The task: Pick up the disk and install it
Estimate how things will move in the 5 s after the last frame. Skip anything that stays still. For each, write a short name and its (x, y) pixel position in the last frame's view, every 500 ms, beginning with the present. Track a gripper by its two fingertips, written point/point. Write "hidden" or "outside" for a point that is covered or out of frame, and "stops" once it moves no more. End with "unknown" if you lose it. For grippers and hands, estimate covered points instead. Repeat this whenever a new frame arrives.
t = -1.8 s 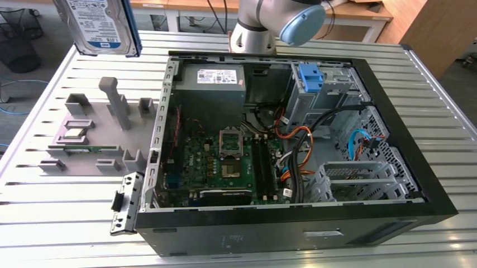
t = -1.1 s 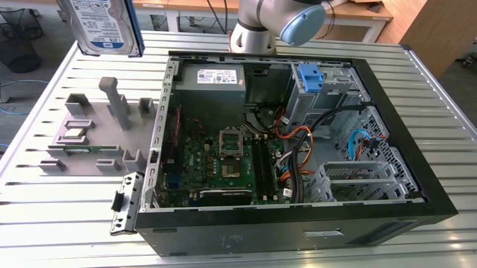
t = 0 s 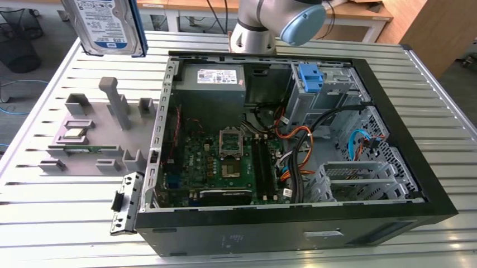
hard disk in blue caddy: (102, 7) (102, 6) (102, 5) (102, 5) (103, 5) (104, 5) (105, 5) (108, 5) (115, 5) (124, 5) (130, 6)

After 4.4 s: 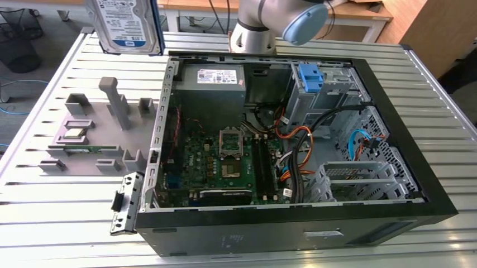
hard disk in blue caddy: (122, 5) (129, 6) (135, 6) (142, 7) (145, 7) (147, 7) (147, 7) (150, 7) (157, 7) (165, 8) (172, 8)

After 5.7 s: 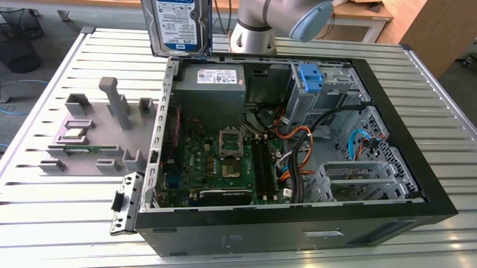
hard disk in blue caddy: (177, 9) (178, 11) (180, 12) (185, 13) (191, 13) (191, 13) (191, 13) (191, 14) (191, 16) (192, 18) (194, 20)
gripper: outside outside outside outside outside outside outside outside outside/(192, 0) outside/(192, 3) outside/(195, 4)

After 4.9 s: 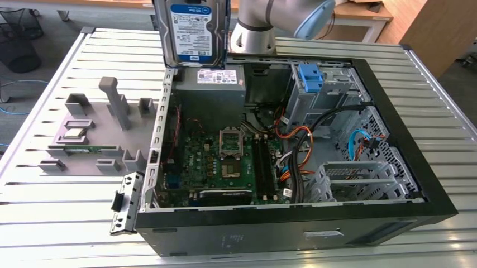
hard disk in blue caddy: (192, 20) (200, 21) (211, 22) (223, 23) (236, 24) (238, 25) (240, 26) (243, 27) (245, 28) (246, 32) (247, 35)
gripper: outside/(194, 4) outside/(203, 5) outside/(215, 6) outside/(228, 6) outside/(241, 7) outside/(250, 7) outside/(251, 7) outside/(251, 9) (250, 2)/(252, 11) (251, 5)/(252, 15) (252, 8)/(253, 18)

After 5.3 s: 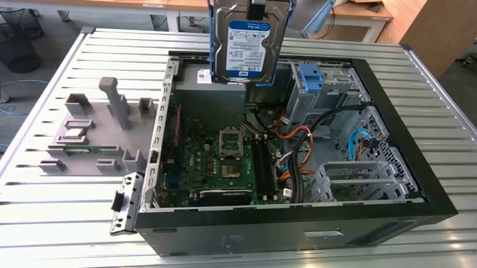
hard disk in blue caddy: (247, 36) (252, 38) (257, 40) (263, 42) (267, 44) (270, 46) (273, 47) (275, 47) stops
gripper: (253, 10)/(254, 20) (257, 12)/(258, 22) (263, 13)/(265, 23) (270, 15)/(272, 25) (274, 17)/(276, 27) (277, 19)/(280, 29) (279, 20)/(282, 31) (279, 20)/(282, 31) (281, 20)/(284, 31) stops

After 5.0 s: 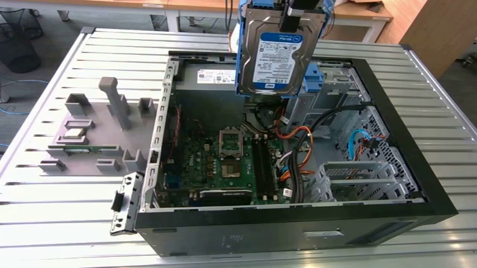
hard disk in blue caddy: (277, 48) (277, 48) (279, 48) (281, 49) (283, 51) (285, 54) (287, 58) (288, 62) (291, 66) (293, 68) (295, 71)
gripper: (284, 20)/(287, 31) (284, 20)/(287, 31) (285, 20)/(288, 31) (288, 20)/(291, 31) (290, 22)/(293, 33) (292, 25)/(295, 36) (294, 29)/(297, 40) (296, 33)/(299, 44) (298, 37)/(301, 49) (300, 40)/(303, 53) (302, 42)/(306, 54)

